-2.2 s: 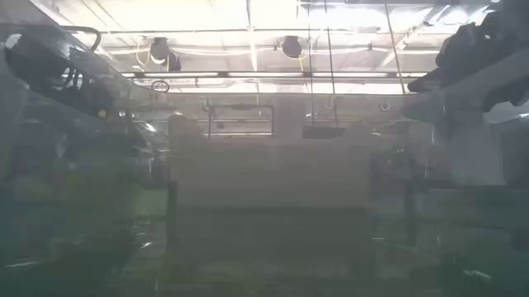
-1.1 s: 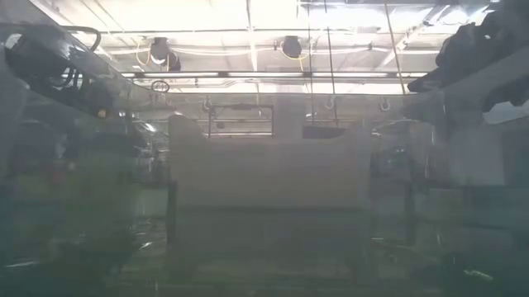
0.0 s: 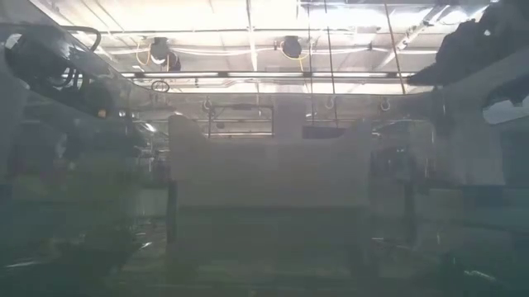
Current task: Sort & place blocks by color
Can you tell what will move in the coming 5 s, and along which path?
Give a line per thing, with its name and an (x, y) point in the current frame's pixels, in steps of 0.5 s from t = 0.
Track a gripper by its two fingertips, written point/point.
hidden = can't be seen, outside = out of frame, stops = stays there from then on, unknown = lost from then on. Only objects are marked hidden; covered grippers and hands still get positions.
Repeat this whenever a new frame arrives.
robot's right gripper: (409, 85)/(400, 107) (389, 43)/(384, 65) outside/(391, 19) outside/(391, 14) (378, 13)/(396, 18) outside outside (346, 34)/(358, 42) (390, 99)/(409, 101) (396, 151)/(412, 151) (392, 175)/(407, 175)

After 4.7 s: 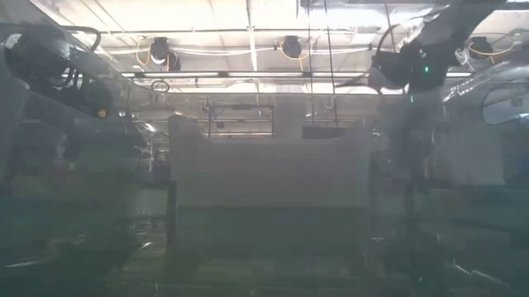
robot's right gripper: (396, 165)/(413, 165) (394, 187)/(408, 185) (398, 193)/(405, 192) (366, 146)/(373, 148) (324, 34)/(326, 42) (302, 21)/(304, 31) (275, 73)/(279, 81) (275, 106)/(282, 116) (290, 89)/(297, 98) (364, 124)/(375, 128) (421, 152)/(447, 155)

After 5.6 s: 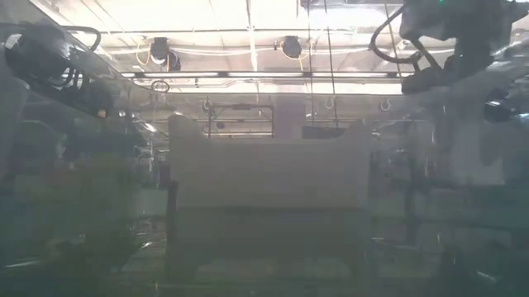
robot's right gripper: (450, 153)/(486, 161) (472, 193)/(505, 191) (468, 194)/(491, 192) (459, 193)/(481, 193) (469, 190)/(482, 190) (457, 165)/(462, 166) (410, 150)/(426, 158) (399, 173)/(423, 182) (414, 180)/(437, 185) (426, 203)/(448, 204) (431, 199)/(443, 200)

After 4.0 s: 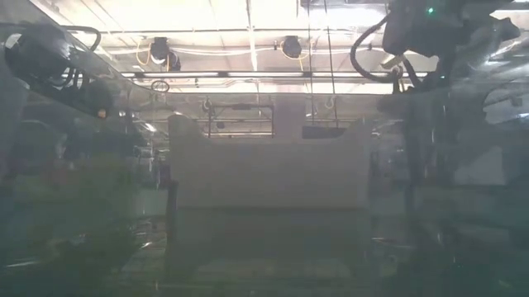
tan wooden block: hidden hidden hidden hidden (350, 92) (326, 67) (303, 45) (300, 45) (301, 52) (291, 58) hidden
robot's left gripper: (136, 152)/(143, 144) (136, 152)/(143, 144) (136, 152)/(143, 144) (136, 152)/(144, 143) (150, 124)/(156, 112) (152, 82)/(155, 66) (170, 16)/outside (217, 28)/(222, 13) (250, 21)/(258, 12) (248, 5)/outside (247, 4)/outside
robot's right gripper: (414, 180)/(437, 185) (426, 203)/(448, 204) (431, 199)/(443, 200) (372, 132)/(382, 140) (334, 86)/(341, 98) (311, 56)/(316, 69) (296, 36)/(299, 48) (294, 35)/(297, 47) (300, 37)/(302, 47) (285, 47)/(287, 56) (272, 62)/(276, 71)

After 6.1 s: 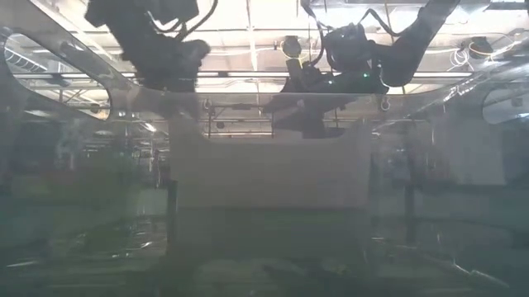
green cylinder block: hidden hidden hidden hidden hidden hidden hidden (200, 50) (211, 42) (229, 29) (236, 34)
robot's left gripper: (184, 130)/(195, 122) (124, 125)/(115, 119) (99, 144)/(91, 146) (109, 157)/(105, 160) (132, 155)/(119, 158) (127, 196)/(116, 204) (133, 179)/(130, 181) (184, 94)/(189, 90) (218, 32)/(224, 24) (234, 34)/(239, 23) (244, 41)/(249, 28)
robot's right gripper: (265, 110)/(274, 124) (266, 102)/(275, 118) (266, 103)/(275, 119) (266, 103)/(275, 119) (266, 104)/(276, 121) (267, 107)/(277, 123) (268, 111)/(278, 127) (264, 90)/(272, 109) (267, 31)/(266, 57) (245, 26)/(246, 50) (237, 28)/(241, 51)

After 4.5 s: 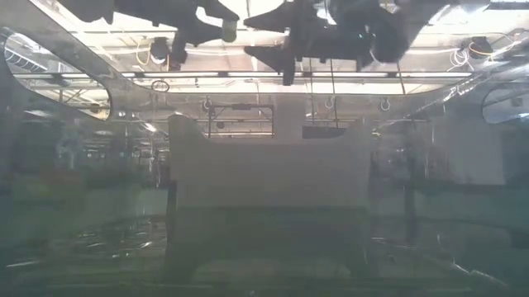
green cylinder block: (229, 29) (236, 34) (242, 39) (256, 44) (276, 46) hidden hidden hidden hidden hidden hidden
robot's left gripper: (234, 34)/(239, 23) (244, 41)/(249, 28) (247, 38)/(251, 26) (241, 43)/(251, 19) (217, 76)/(229, 59) (162, 106)/(167, 89) (71, 133)/(52, 120) (88, 151)/(56, 153) (87, 184)/(55, 195) (81, 196)/(66, 203) (103, 157)/(98, 158)
robot's right gripper: (245, 26)/(246, 50) (237, 28)/(241, 51) (237, 35)/(240, 47) (247, 46)/(249, 57) (280, 43)/(279, 57) (289, 44)/(288, 60) (279, 45)/(282, 67) (276, 71)/(281, 92) (276, 71)/(281, 92) (275, 71)/(281, 92) (262, 47)/(268, 71)

